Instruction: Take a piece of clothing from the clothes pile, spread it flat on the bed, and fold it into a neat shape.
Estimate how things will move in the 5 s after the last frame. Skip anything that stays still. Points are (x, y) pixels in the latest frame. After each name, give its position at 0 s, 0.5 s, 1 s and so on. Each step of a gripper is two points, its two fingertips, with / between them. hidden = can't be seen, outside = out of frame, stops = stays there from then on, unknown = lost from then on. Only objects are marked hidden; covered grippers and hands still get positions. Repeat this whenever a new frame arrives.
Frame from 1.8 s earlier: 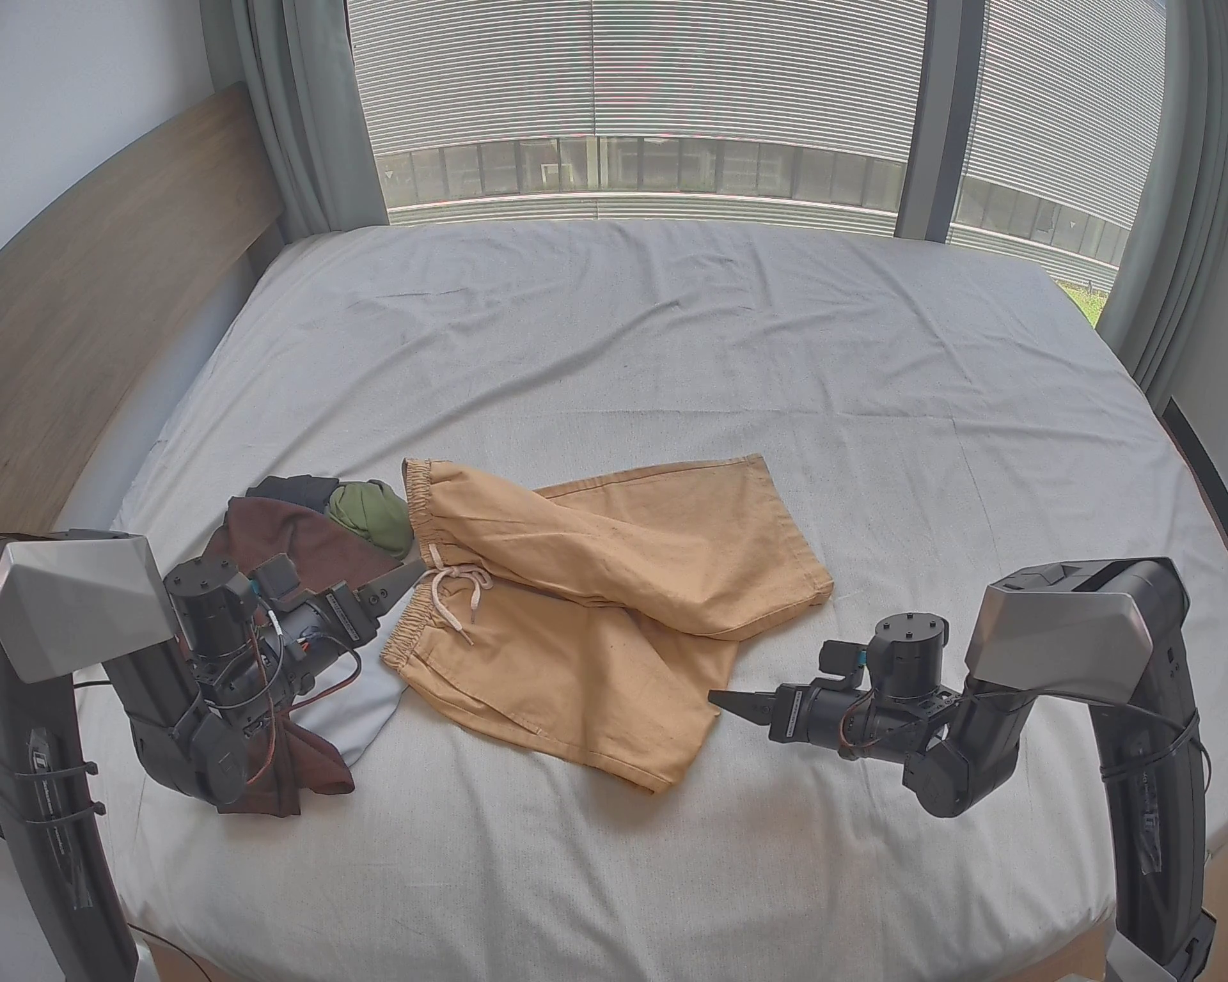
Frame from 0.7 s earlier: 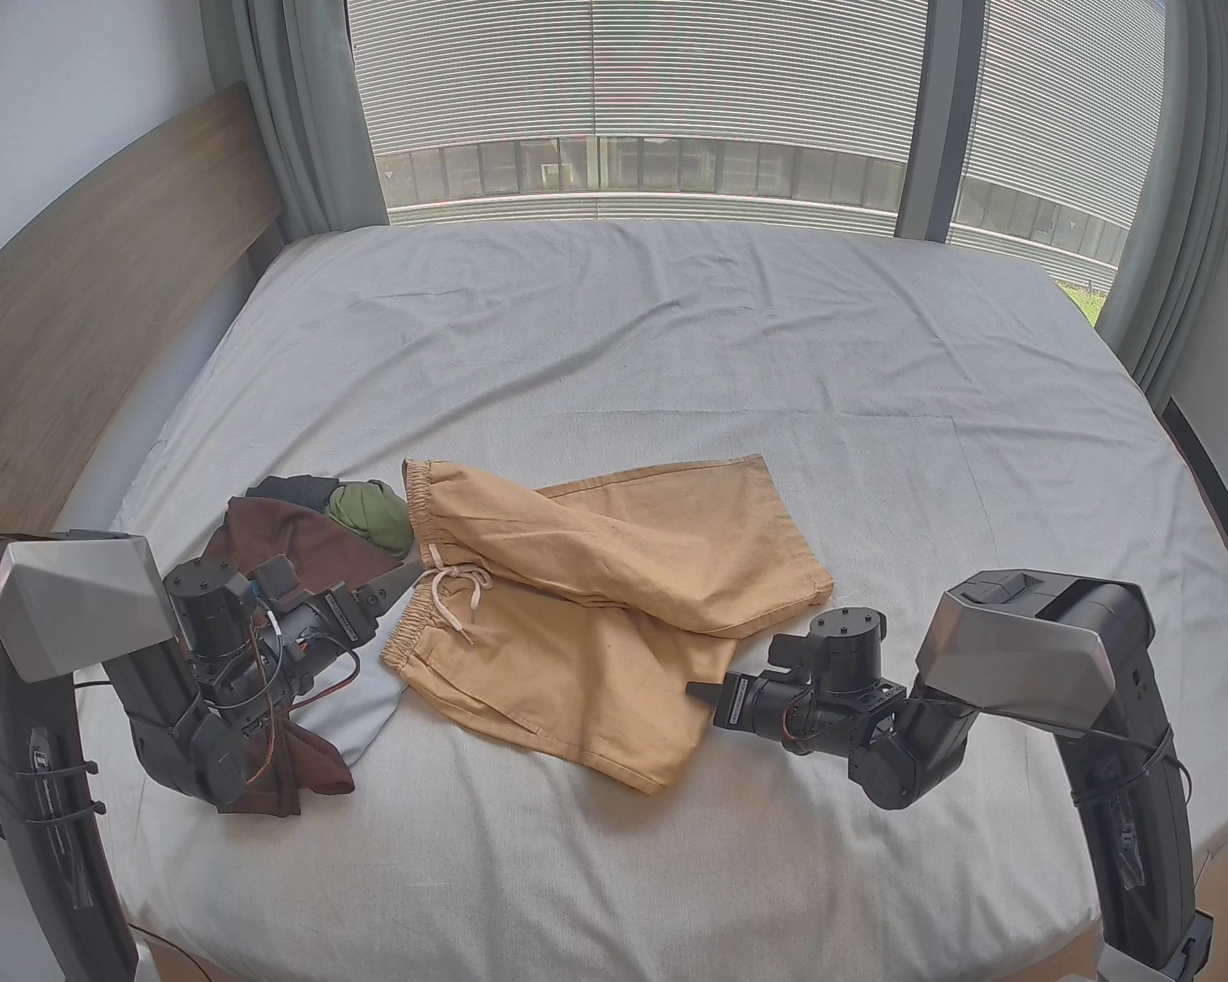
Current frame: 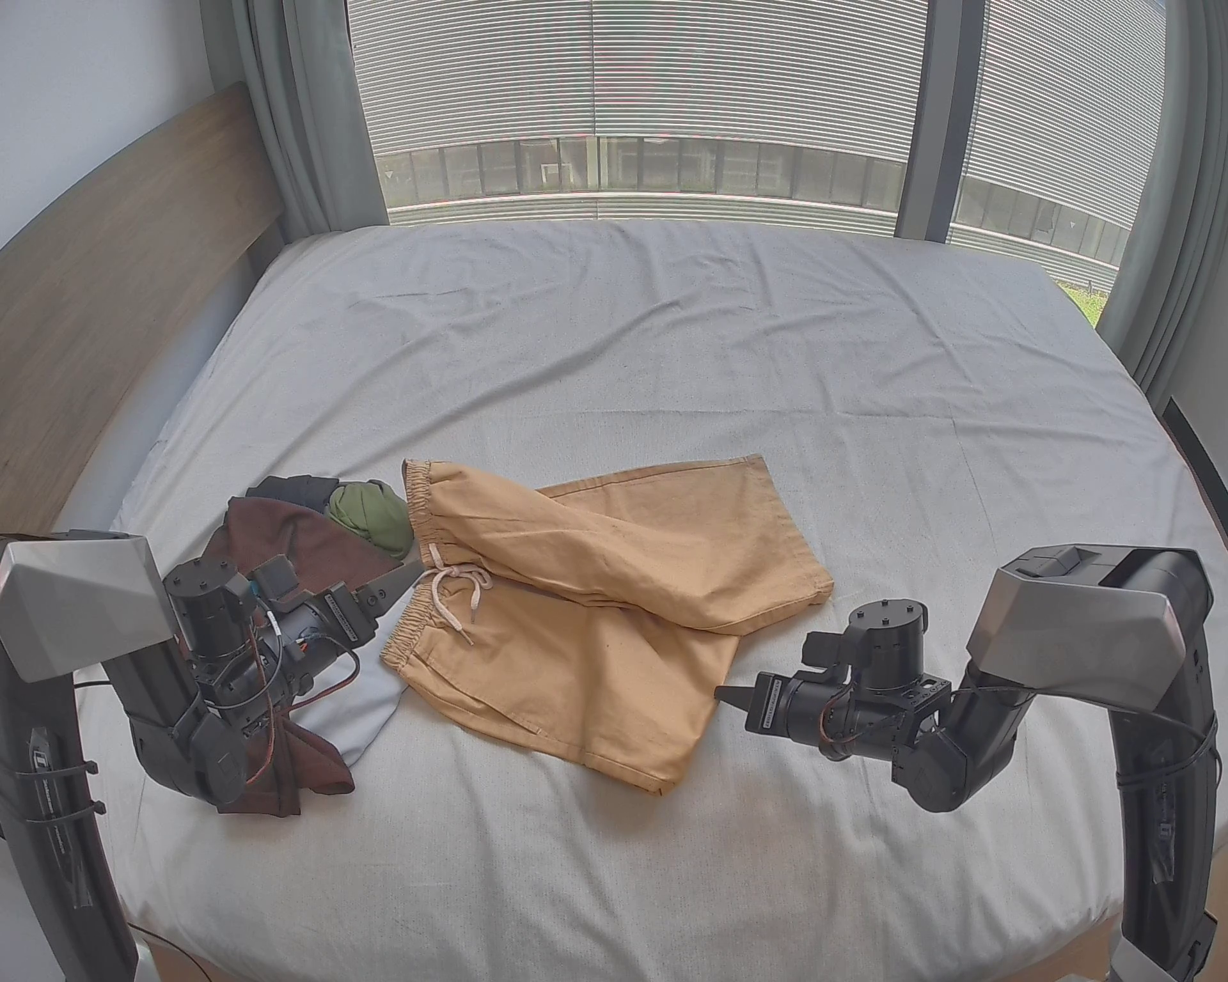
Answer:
tan drawstring shorts: (602, 608) (602, 608) (602, 608) (604, 609) (606, 612) (618, 625) (619, 627) (619, 625) stops
robot's left gripper: (368, 589)/(419, 565) (369, 589)/(420, 565) (368, 585)/(420, 562) (367, 582)/(418, 559) (365, 582)/(415, 558) (364, 582)/(415, 558) (365, 582)/(415, 559) (355, 566)/(405, 541) (296, 549)/(346, 529) (266, 543)/(321, 536) (217, 543)/(275, 544)
robot's right gripper: (718, 686)/(721, 686) (708, 692)/(712, 692) (659, 683)/(719, 694) (666, 675)/(679, 678) (683, 677)/(686, 678) (718, 696)/(721, 696) (729, 698)/(738, 700) (717, 696)/(781, 706) (732, 689)/(736, 690) (676, 639)/(679, 639) (666, 641)/(669, 641)

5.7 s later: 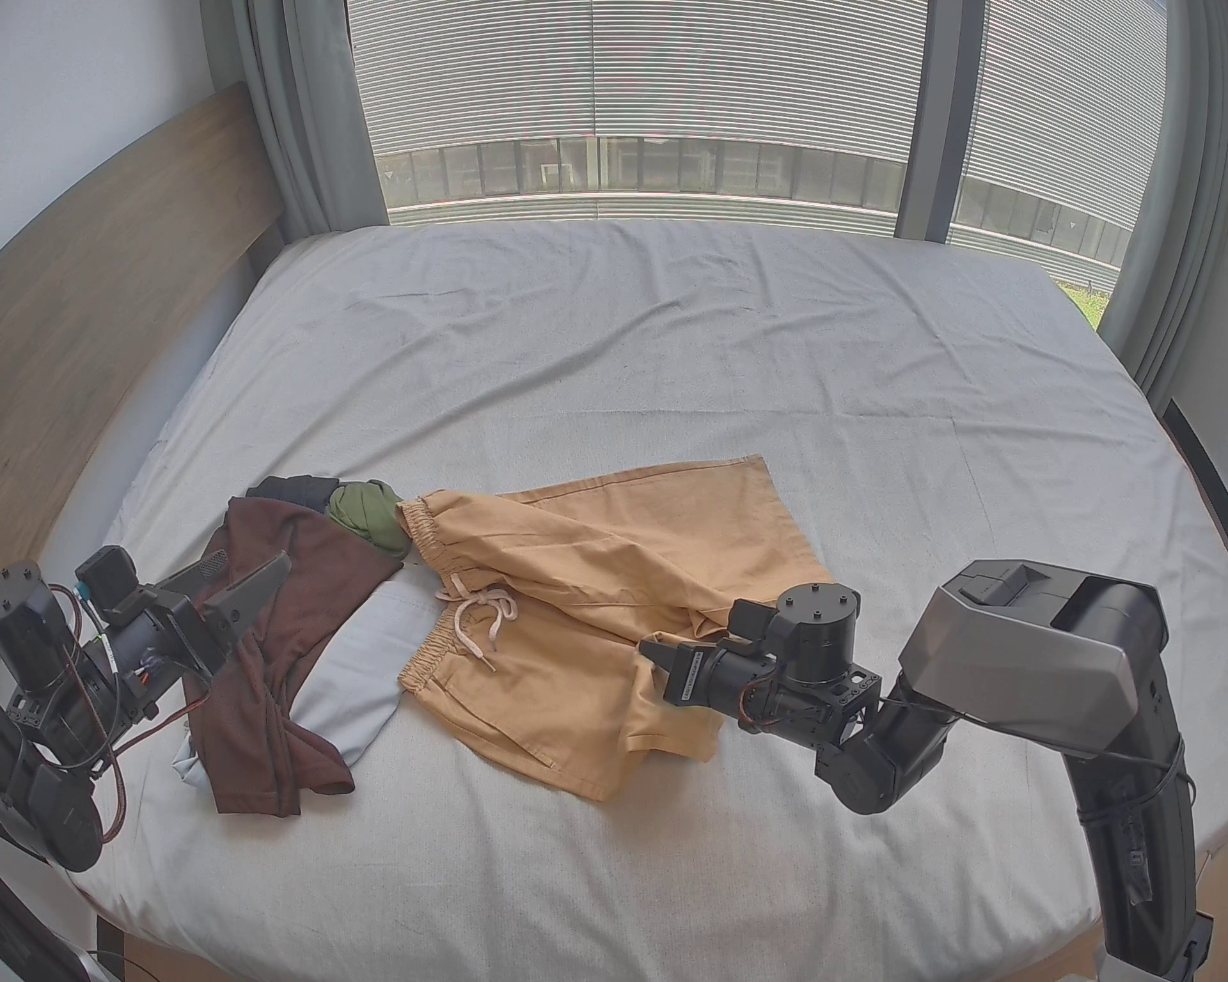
tan drawstring shorts: (614, 616) (615, 618) (615, 620) (616, 621) (616, 621) (616, 621) (616, 621) (620, 624) (631, 630) (641, 633) (643, 634)
robot's left gripper: (221, 554)/(281, 558) (230, 558)/(290, 564) (238, 561)/(298, 569) (241, 563)/(301, 570) (243, 560)/(303, 568) (247, 561)/(308, 569) (249, 562)/(309, 570) (260, 573)/(320, 580) (279, 598)/(340, 604) (321, 638)/(384, 643) (372, 683)/(440, 682)
robot's right gripper: (645, 638)/(648, 638) (625, 651)/(632, 651) (571, 674)/(636, 672) (631, 676)/(698, 672) (716, 681)/(779, 679) (682, 735)/(745, 735) (676, 741)/(716, 742) (725, 738)/(728, 739) (823, 721)/(826, 721) (883, 732)/(886, 733) (875, 747)/(878, 747)

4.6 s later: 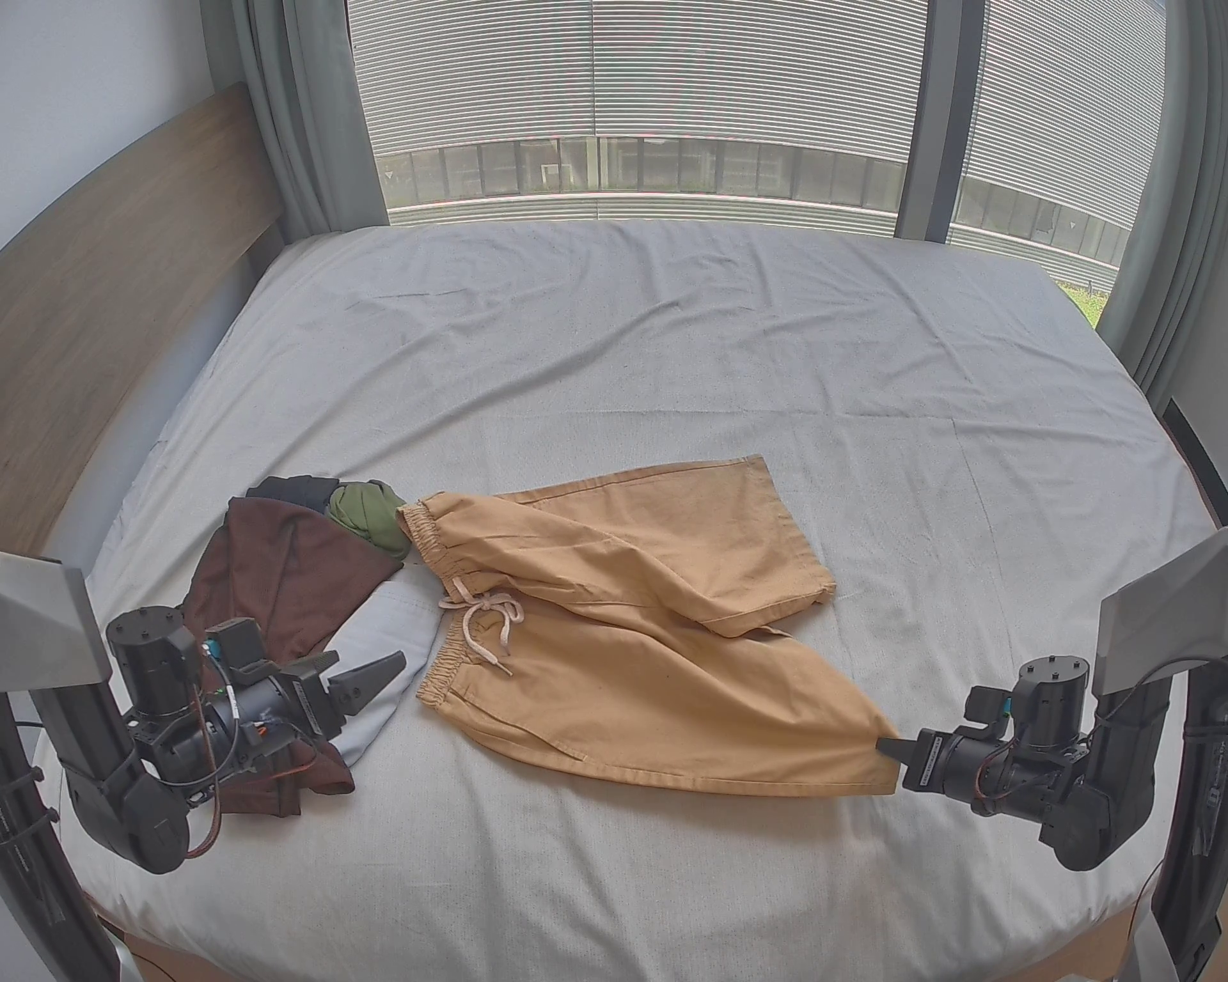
tan drawstring shorts: (643, 633) (643, 635) (643, 635) (643, 635) (643, 635) (639, 646) (634, 664) (630, 676) stops
robot's left gripper: (335, 651)/(398, 655) (380, 688)/(445, 683) (398, 694)/(457, 677) (408, 692)/(465, 672) (418, 687)/(464, 668) (436, 692)/(440, 690) (409, 769)/(414, 769) (397, 776)/(413, 774) (369, 754)/(432, 744) (379, 700)/(443, 692) (385, 708)/(449, 701)
robot's right gripper: (882, 736)/(885, 736) (875, 747)/(878, 747) (874, 743)/(877, 744) (875, 744)/(877, 744) (875, 746)/(877, 747) (877, 758)/(880, 758) (880, 802)/(883, 802) (873, 818)/(879, 817) (842, 783)/(903, 779) (823, 739)/(876, 753) (790, 758)/(843, 773)

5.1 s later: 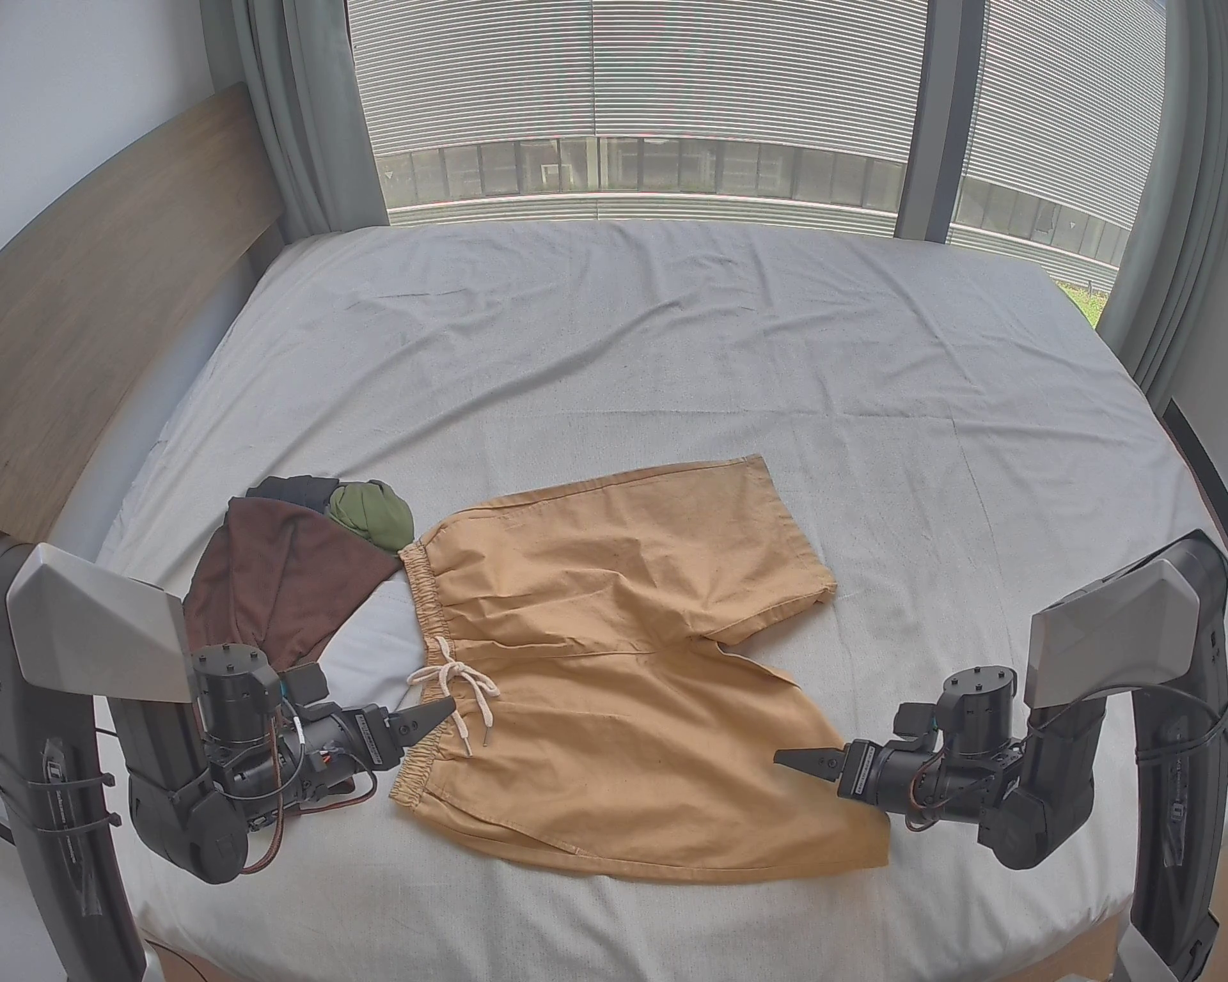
robot's right gripper: (780, 751)/(832, 769) (759, 716)/(807, 734) (725, 717)/(775, 730) (686, 748)/(741, 754) (654, 797)/(712, 795) (722, 758)/(777, 758) (768, 716)/(820, 721) (702, 749)/(759, 742) (615, 803)/(678, 785) (621, 842)/(685, 823) (673, 787)/(740, 773)

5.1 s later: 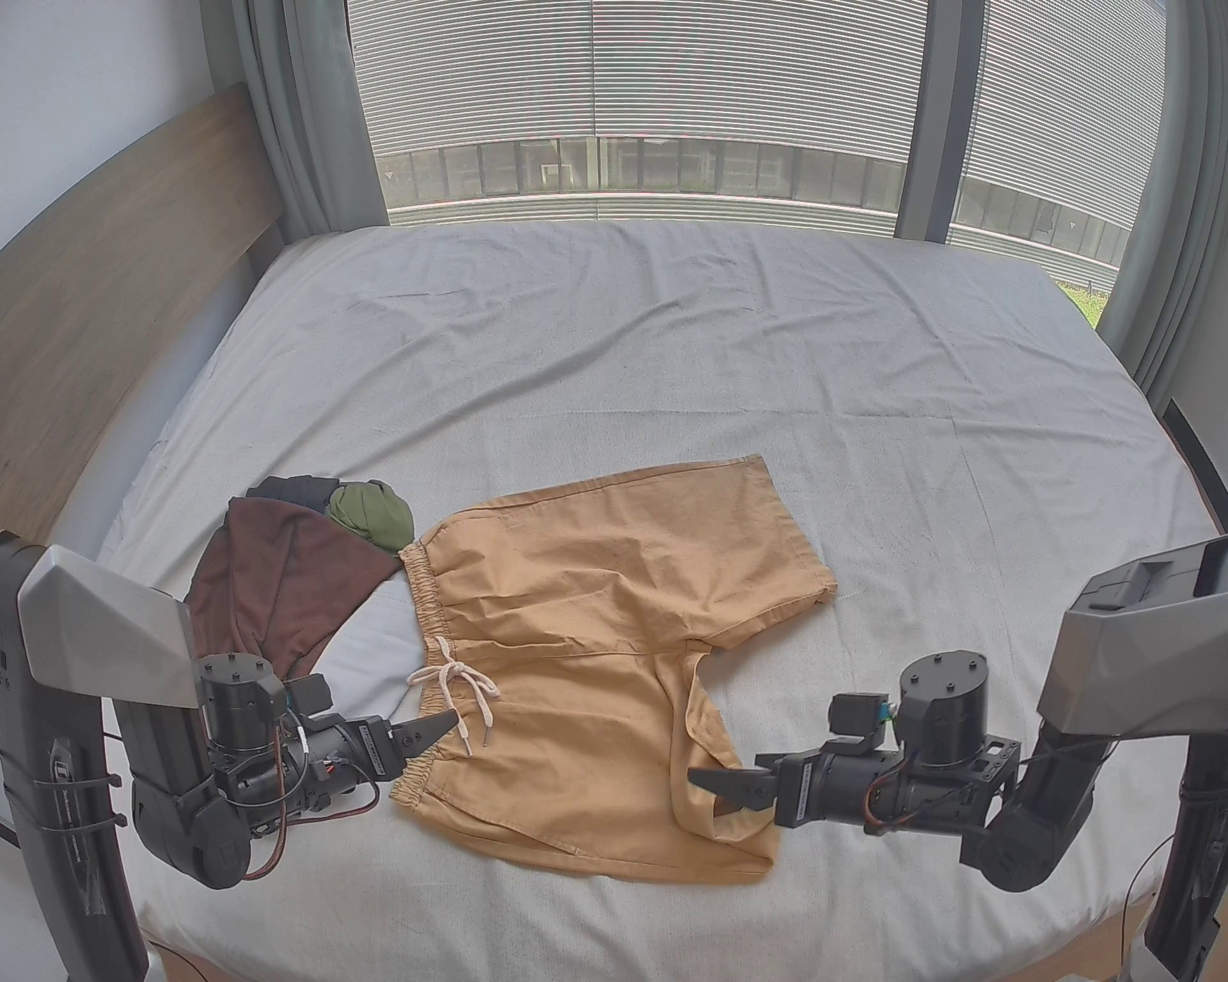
robot's left gripper: (389, 721)/(453, 714) (390, 720)/(453, 713) (390, 721)/(454, 714) (391, 721)/(454, 714) (392, 721)/(456, 714) (394, 725)/(458, 719) (395, 727)/(460, 721) (395, 728)/(459, 722) (394, 728)/(459, 723) (395, 733)/(460, 727) (400, 742)/(465, 737)
robot's right gripper: (690, 768)/(757, 755) (713, 754)/(779, 735) (699, 762)/(762, 743) (732, 751)/(736, 750) (793, 690)/(797, 690) (815, 653)/(818, 653) (815, 625)/(818, 625) (812, 593)/(816, 593) (809, 590)/(817, 590) (812, 592)/(879, 596) (829, 634)/(893, 635)

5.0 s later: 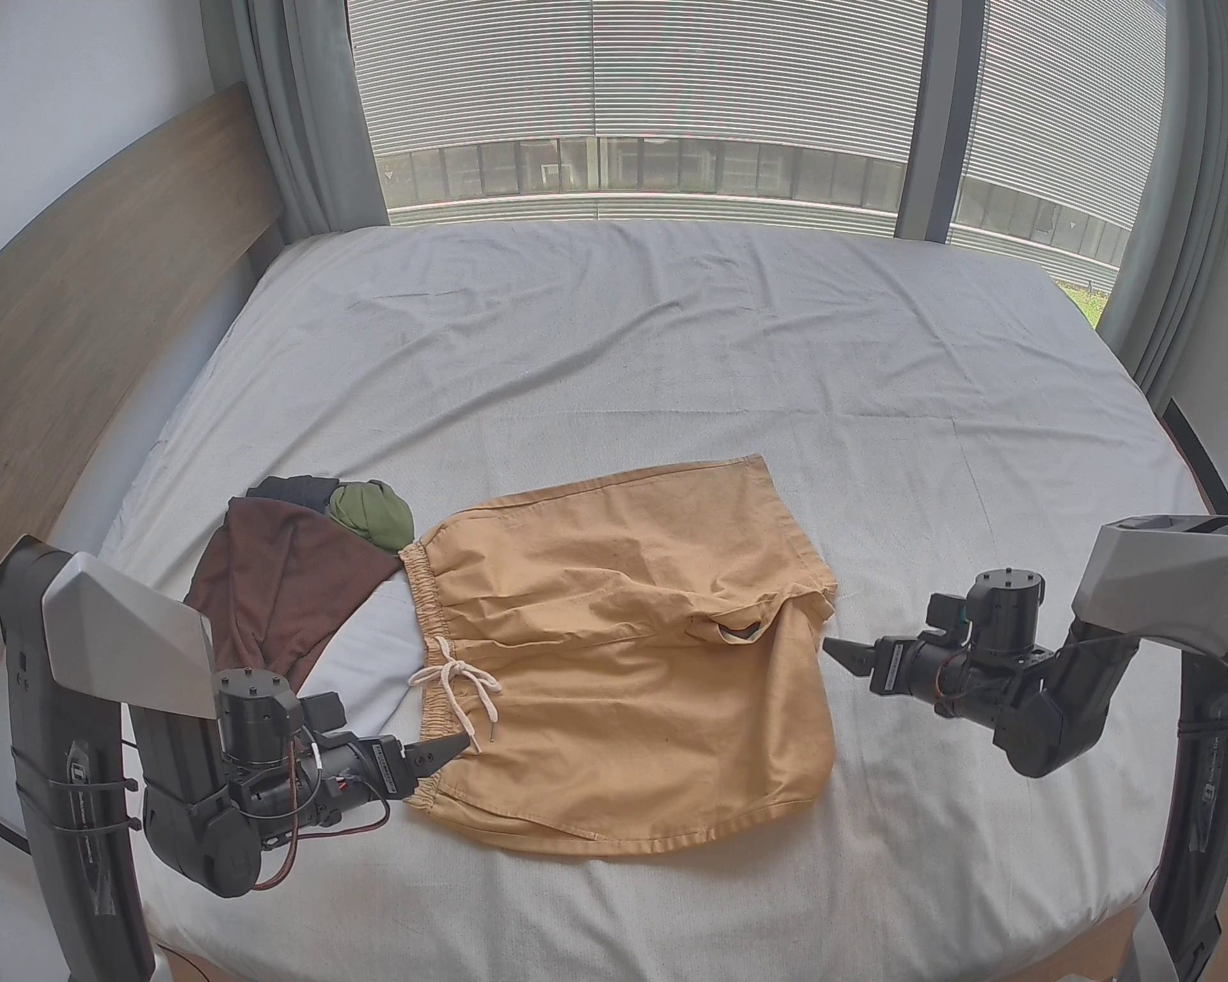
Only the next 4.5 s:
robot's left gripper: (400, 742)/(465, 737) (401, 745)/(466, 740) (399, 741)/(464, 736) (397, 736)/(462, 730) (397, 733)/(462, 728) (399, 739)/(464, 733) (396, 757)/(461, 750) (398, 787)/(463, 778) (431, 781)/(437, 780) (399, 762)/(404, 761)
robot's right gripper: (829, 634)/(893, 635) (799, 732)/(859, 731) (768, 751)/(830, 753) (740, 756)/(801, 760) (759, 747)/(819, 751) (826, 724)/(884, 730) (824, 708)/(882, 712) (823, 716)/(881, 720) (822, 725)/(881, 728) (810, 771)/(871, 767)

